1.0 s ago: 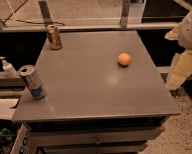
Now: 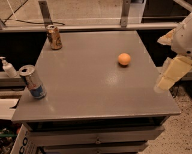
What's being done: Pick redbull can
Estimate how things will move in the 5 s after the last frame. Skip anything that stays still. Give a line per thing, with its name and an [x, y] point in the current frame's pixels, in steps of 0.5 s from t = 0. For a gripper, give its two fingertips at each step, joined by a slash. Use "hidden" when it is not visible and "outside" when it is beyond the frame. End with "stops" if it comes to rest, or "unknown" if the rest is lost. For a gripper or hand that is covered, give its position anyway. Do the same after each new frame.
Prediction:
robot gripper: [157, 90]/[158, 41] [136, 96]/[140, 51] [116, 101]/[121, 59] [108, 102]/[113, 61] [100, 104]/[105, 63] [90, 105]/[97, 65] [73, 103]/[85, 64] [56, 99]/[71, 62] [40, 97]/[58, 61] [28, 96]/[48, 60] [18, 97]/[39, 60]

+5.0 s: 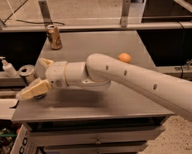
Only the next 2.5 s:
silver and blue Red Bull can: [33, 82] [33, 82] [33, 82] [38, 73] [43, 65] [46, 59]
robot gripper: [18, 97]/[39, 60] [16, 92]/[33, 64] [18, 85]/[31, 69] [24, 75]/[36, 61] [29, 65]/[41, 54] [33, 58]/[44, 49]

